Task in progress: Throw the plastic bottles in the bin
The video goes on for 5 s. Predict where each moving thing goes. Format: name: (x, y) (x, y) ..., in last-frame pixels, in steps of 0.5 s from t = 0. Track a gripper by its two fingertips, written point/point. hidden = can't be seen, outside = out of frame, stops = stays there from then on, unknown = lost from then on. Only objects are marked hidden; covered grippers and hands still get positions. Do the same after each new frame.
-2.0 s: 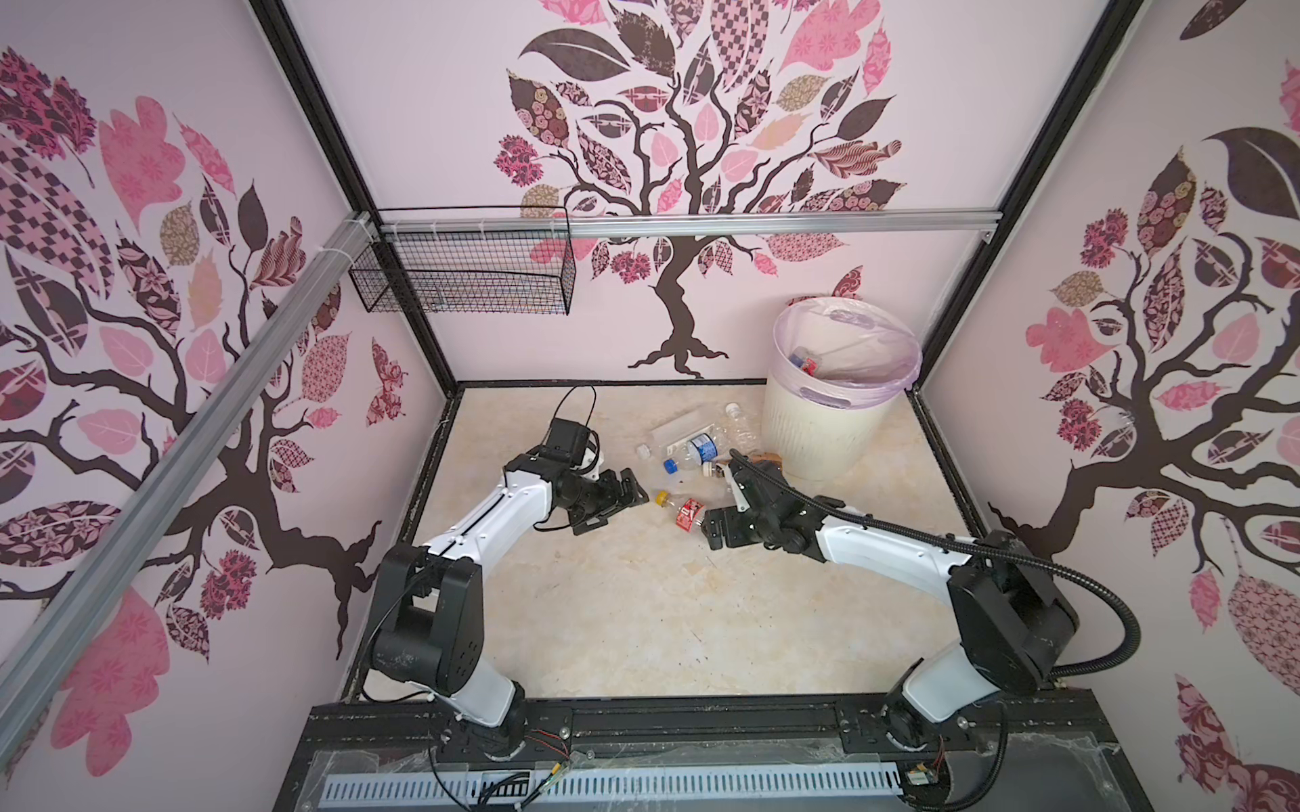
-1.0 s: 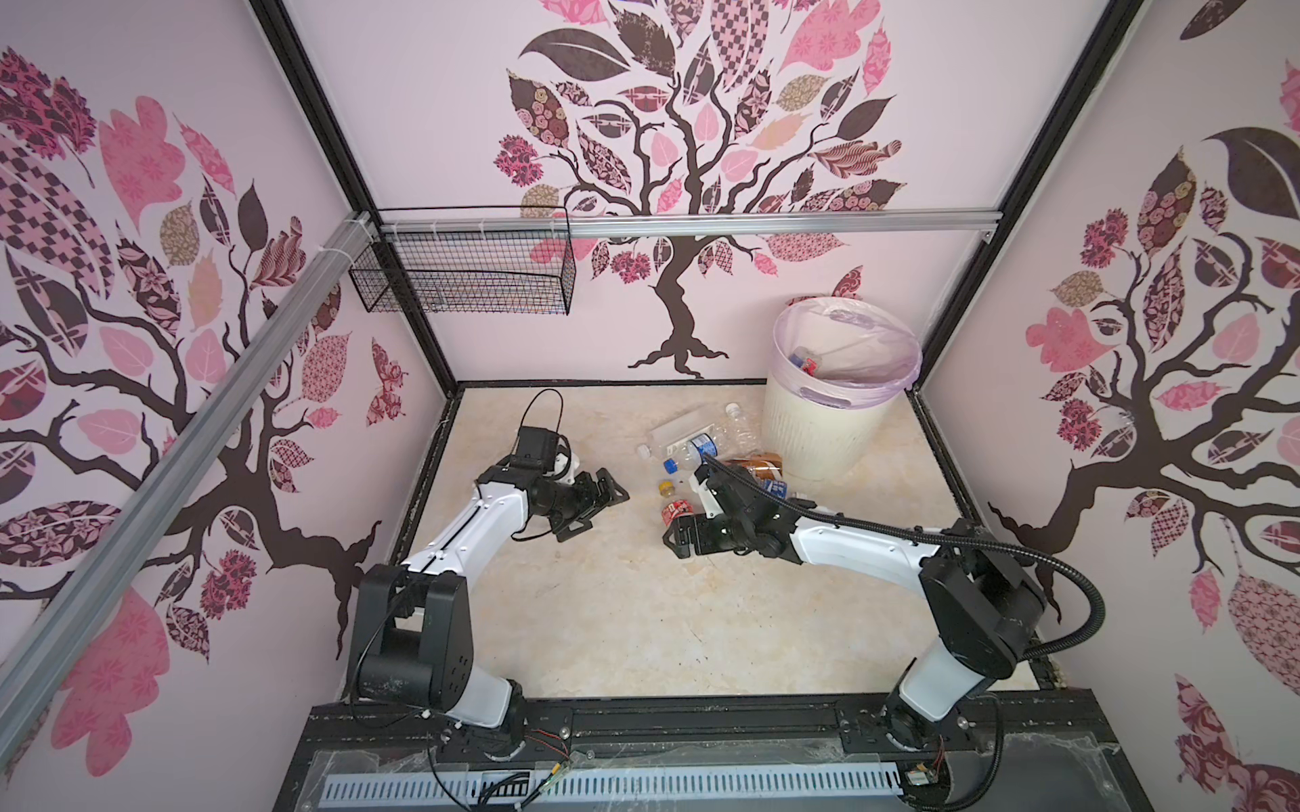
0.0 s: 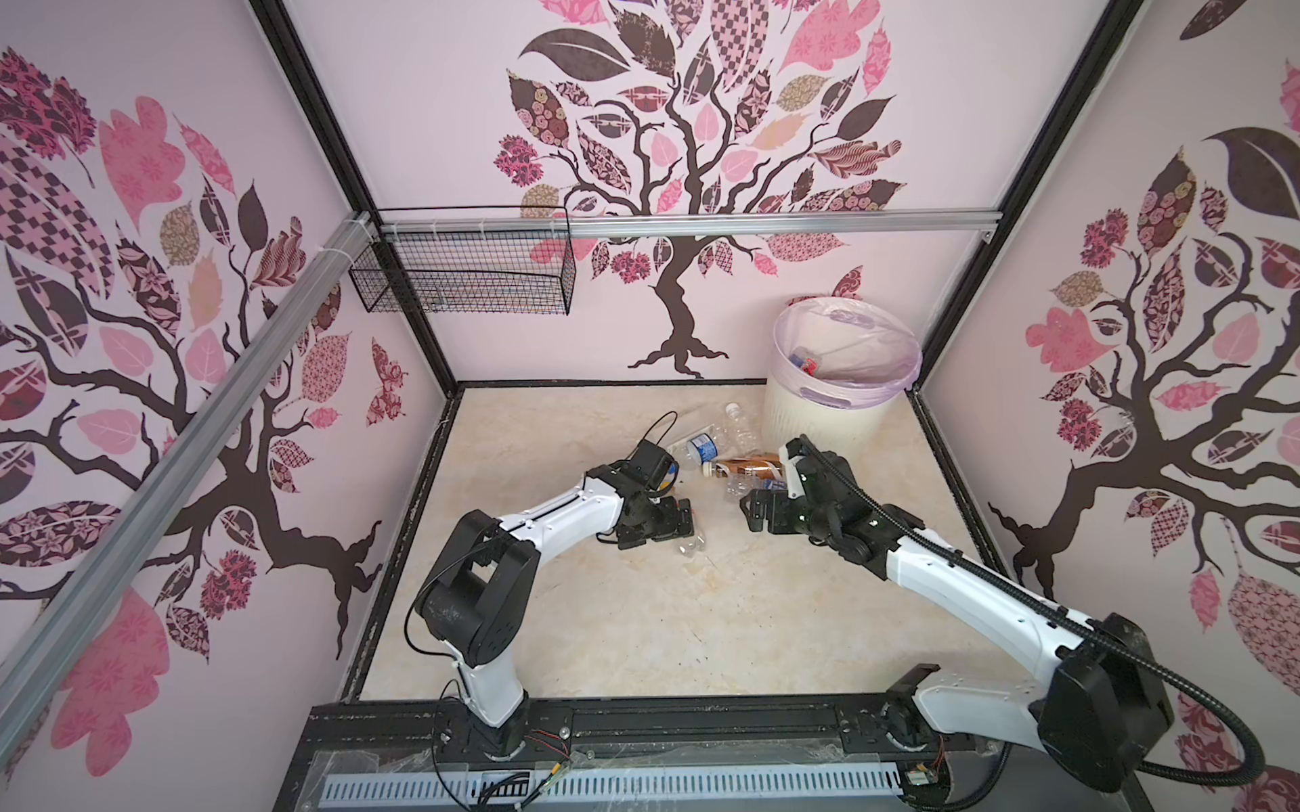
red-label bottle with yellow cap: (685, 520) (687, 517) (689, 512) (689, 505) (691, 485) (693, 461) (691, 461) (691, 462) (691, 463) (741, 414) (835, 294)
robot's left gripper: (646, 540)/(692, 531) (659, 534)/(701, 530) (662, 532)/(696, 530) (665, 537)/(695, 538) (671, 522)/(698, 522) (677, 502)/(703, 505) (679, 499)/(704, 503) (677, 501)/(703, 505) (676, 501)/(705, 506) (665, 487)/(712, 494) (700, 417)/(748, 425)
robot's right gripper: (742, 502)/(787, 502) (747, 502)/(793, 502) (750, 503)/(796, 504) (749, 503)/(795, 504) (745, 499)/(788, 502) (721, 430)/(755, 440) (696, 419)/(723, 427) (687, 420)/(704, 425) (689, 421)/(701, 424) (734, 381)/(750, 382) (853, 234)/(881, 232)

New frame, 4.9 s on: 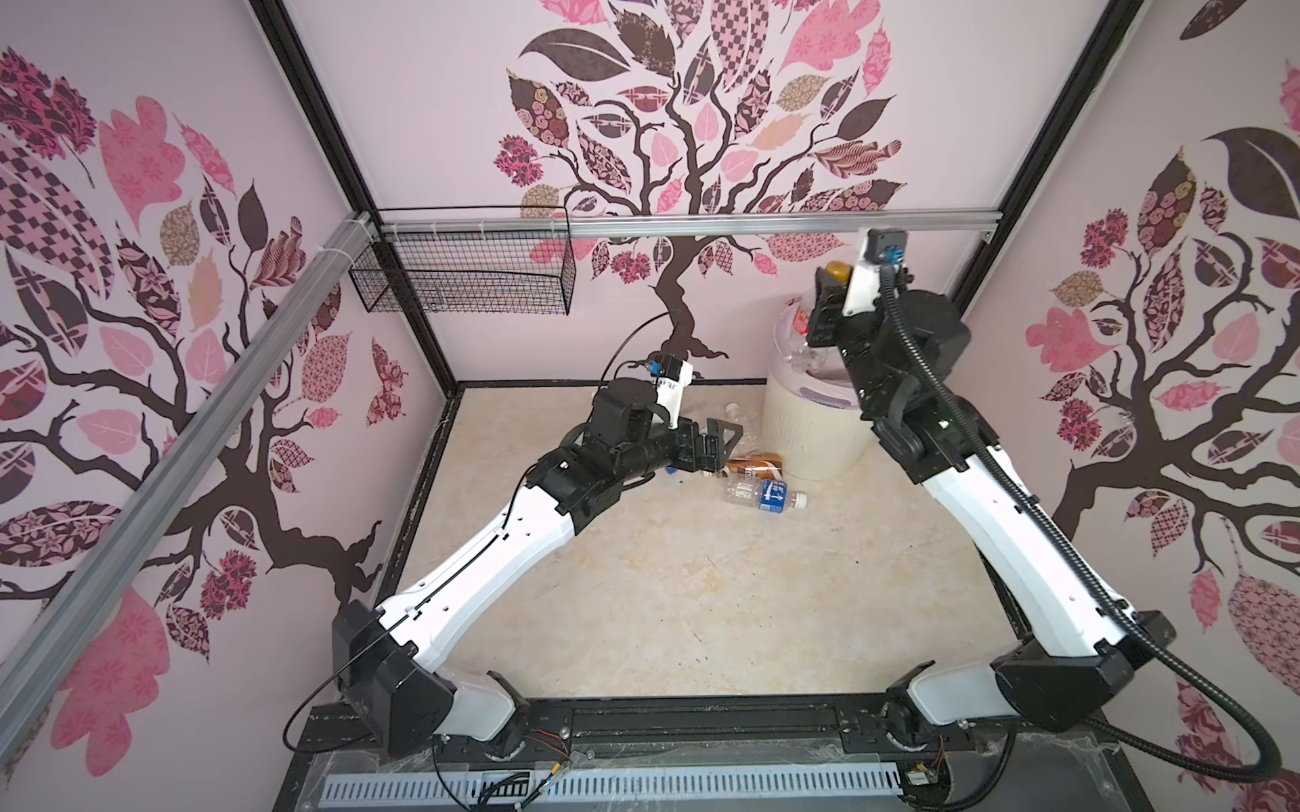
red-label bottle with yellow cap: (810, 317) (932, 203) hidden hidden hidden hidden hidden hidden hidden hidden hidden
blue-label bottle with white cap: (764, 493) (764, 493) (764, 493) (764, 493) (764, 493) (764, 493) (764, 493) (758, 497) (747, 503) (737, 508) (726, 509)
robot's left gripper: (693, 423)/(742, 431) (710, 404)/(759, 412) (701, 416)/(749, 425) (695, 429)/(743, 434) (651, 461)/(695, 454) (639, 504)/(682, 496) (637, 518)/(679, 507) (638, 518)/(678, 505) (621, 519)/(659, 501) stops
robot's right gripper: (820, 270)/(844, 269) (954, 144)/(990, 145) (829, 279)/(895, 280) (838, 259)/(907, 265) (780, 361)/(841, 355) (773, 466)/(827, 459) (754, 482)/(802, 478) (745, 499)/(790, 495) (722, 518)/(766, 512) (731, 496)/(776, 492) (715, 518)/(759, 515)

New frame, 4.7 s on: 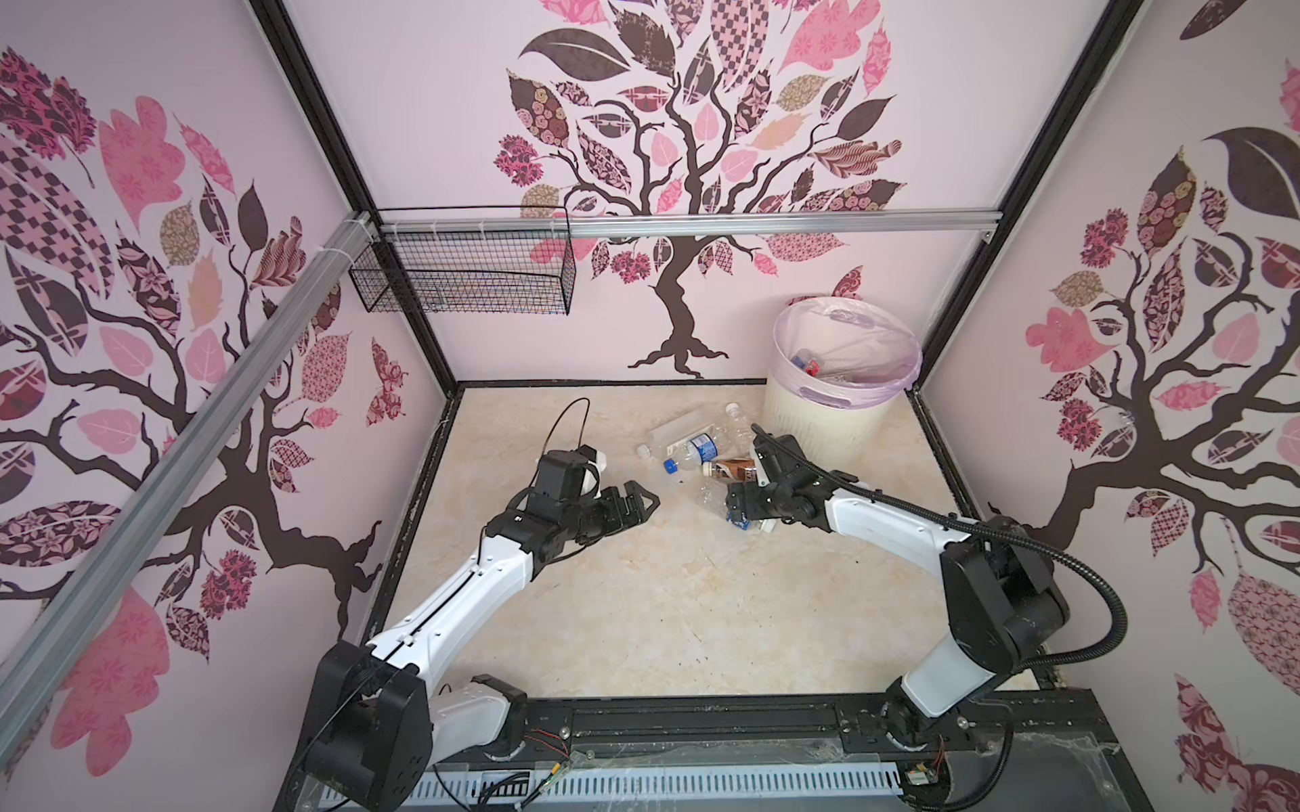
blue-label bottle with white cap: (733, 510) (722, 508) (711, 508) (703, 510) (685, 510) (678, 512) (685, 512) (687, 514) (689, 501) (691, 489) (702, 482)
robot's left gripper: (621, 520)/(659, 503) (620, 522)/(658, 505) (620, 522)/(658, 505) (612, 523)/(649, 503) (603, 523)/(639, 501) (637, 554)/(676, 540) (657, 543)/(694, 536) (664, 547)/(697, 543) (676, 544)/(694, 542) (679, 526)/(694, 524) (696, 516)/(711, 518)
robot's right gripper: (727, 502)/(772, 498) (709, 527)/(753, 525) (711, 519)/(755, 516) (688, 540)/(730, 536) (673, 533)/(716, 528) (728, 504)/(773, 503) (738, 507)/(784, 506) (745, 507)/(791, 507) (745, 507)/(790, 506) (738, 502)/(781, 505) (722, 439)/(757, 449)

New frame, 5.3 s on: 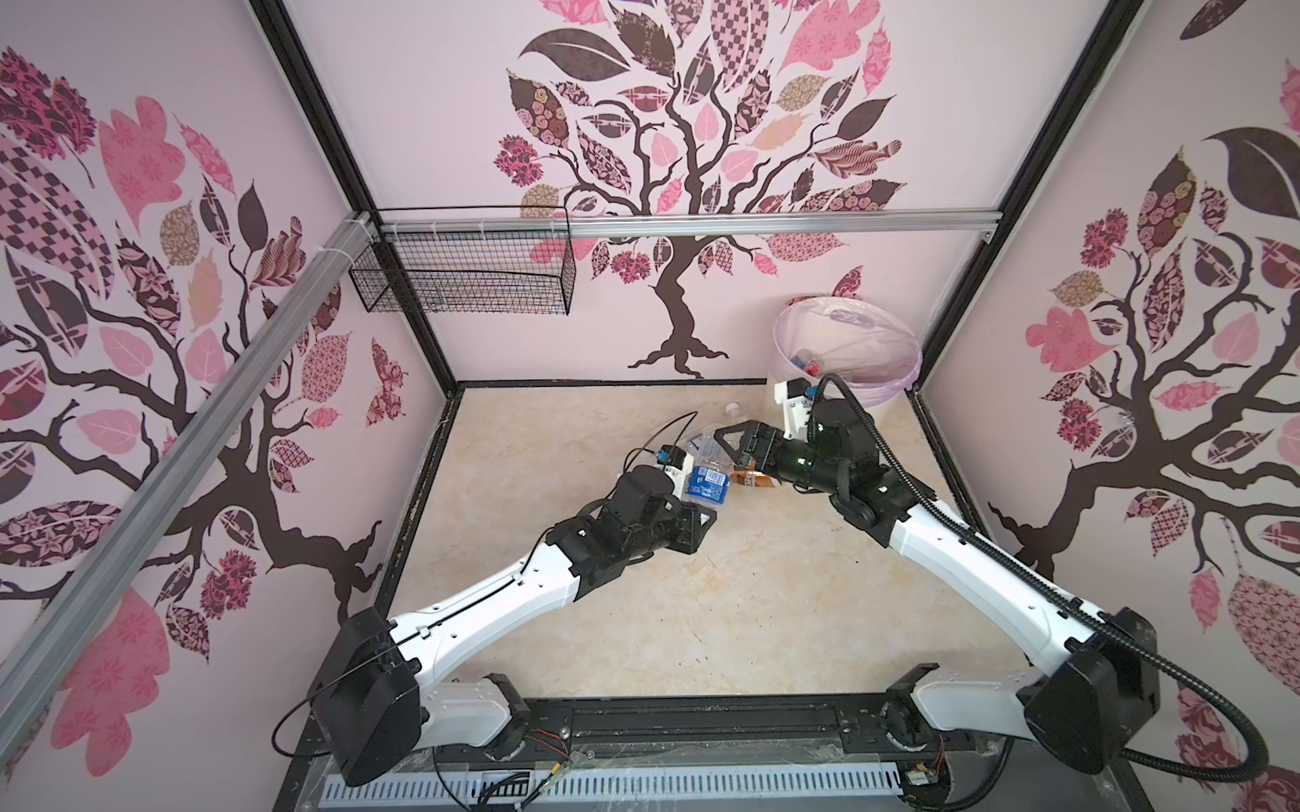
blue-label bottle with white cap: (709, 477) (709, 479) (734, 440) (763, 395) (807, 331) (883, 244) (851, 333) hidden hidden hidden hidden
robot's left gripper: (699, 514)/(715, 517) (702, 516)/(717, 519) (702, 514)/(718, 519) (684, 503)/(723, 513) (688, 431)/(742, 444) (687, 422)/(740, 435) (682, 422)/(734, 433) (682, 431)/(734, 440) (654, 453)/(698, 447) (631, 483)/(670, 467) (633, 486)/(671, 468)
robot's right gripper: (716, 433)/(745, 445) (710, 435)/(734, 447) (710, 439)/(729, 447) (721, 433)/(742, 439) (804, 291)/(840, 290) (901, 166)/(958, 167) (826, 285)/(890, 286) (829, 270)/(895, 276) (762, 363)/(820, 357) (740, 444)/(789, 438) (726, 461)/(771, 451)

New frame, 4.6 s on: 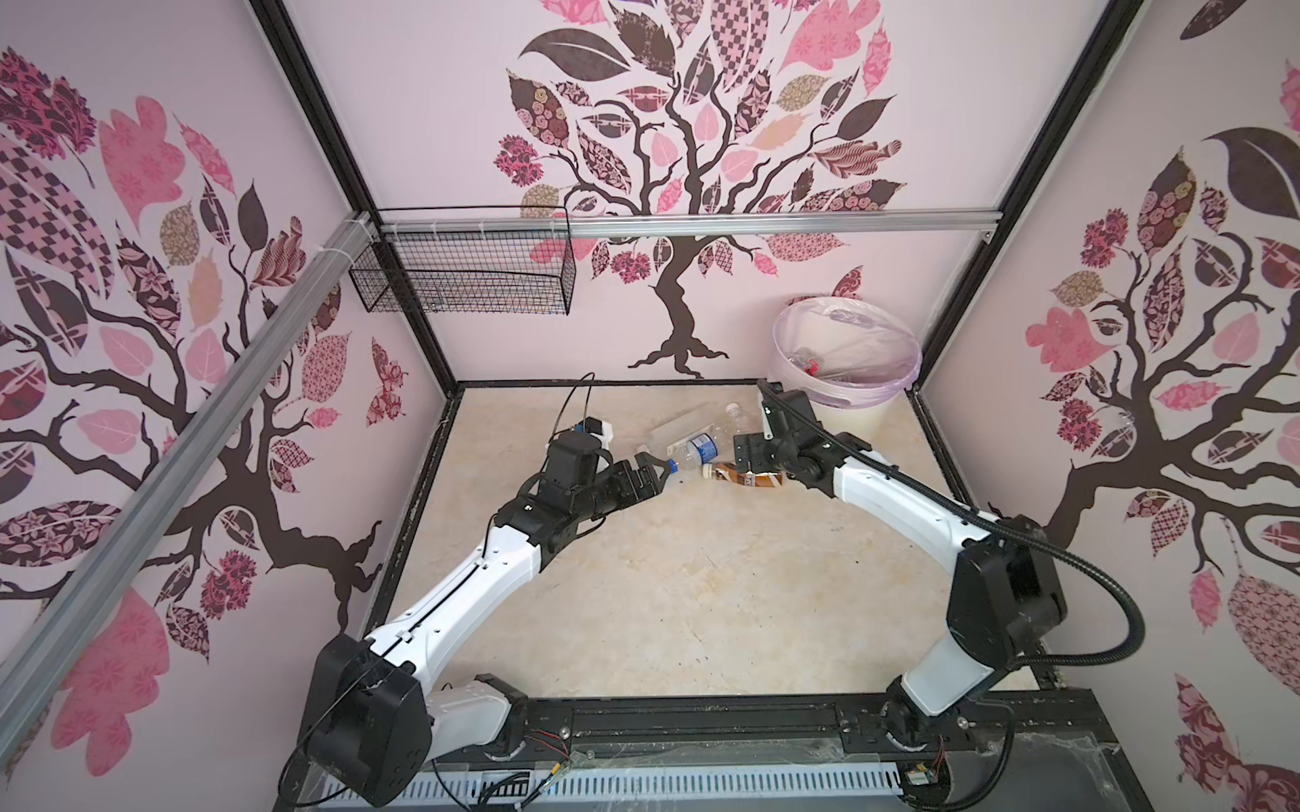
brown-label bottle: (747, 473) (746, 476) (744, 479) (736, 489) (725, 497) (711, 497) (712, 494) (714, 492) (719, 489) (726, 485) (728, 483)
robot's left gripper: (631, 486)/(670, 469) (635, 487)/(672, 469) (637, 491)/(674, 472) (635, 501)/(671, 481) (631, 505)/(668, 485) (618, 509)/(653, 485) (672, 490)/(712, 477) (673, 511)/(713, 505) (686, 513)/(721, 512) (695, 510)/(720, 509) (698, 504)/(724, 503)
robot's right gripper: (736, 449)/(785, 442) (723, 460)/(768, 450) (722, 467)/(765, 458) (714, 507)/(757, 500) (705, 501)/(747, 501) (696, 503)/(736, 502) (746, 473)/(788, 479) (767, 465)/(810, 473) stops

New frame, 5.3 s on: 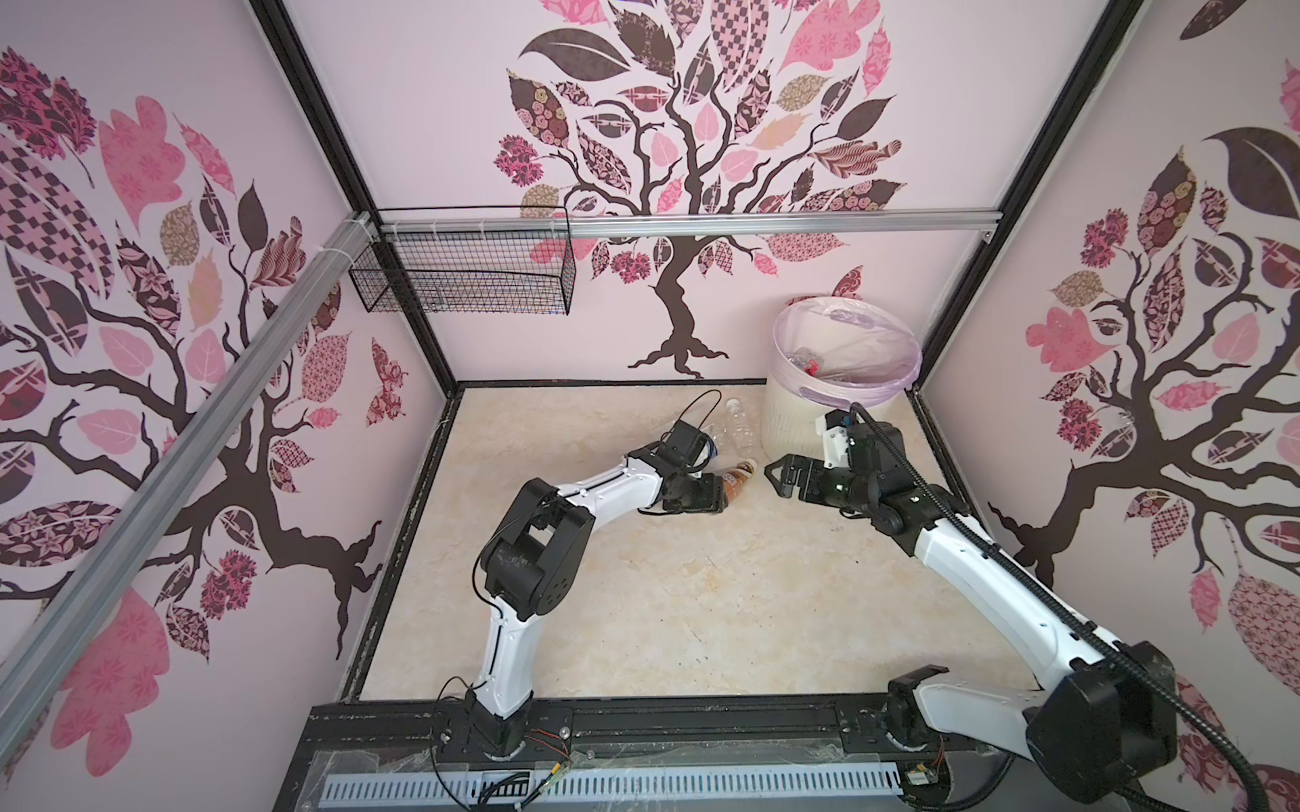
brown-label bottle: (727, 485) (731, 487) (734, 485) (736, 486) (736, 490) (727, 490) (718, 453) (719, 466) (723, 472) (737, 447) (760, 398)
robot's left gripper: (696, 504)/(726, 503) (689, 506)/(724, 508) (686, 489)/(720, 503) (699, 488)/(730, 504) (708, 502)/(730, 511) (699, 512)/(720, 511) (698, 478)/(718, 476) (699, 491)/(719, 490) (705, 494)/(724, 494) (692, 494)/(728, 495) (698, 409)/(744, 413)
robot's right gripper: (765, 470)/(806, 478) (766, 471)/(807, 479) (771, 468)/(811, 476) (773, 469)/(813, 477) (771, 469)/(811, 477) (770, 472)/(808, 483) (750, 443)/(781, 461) (725, 424)/(747, 440) (722, 427)/(734, 435) (728, 413)/(741, 418) (808, 286)/(830, 287)

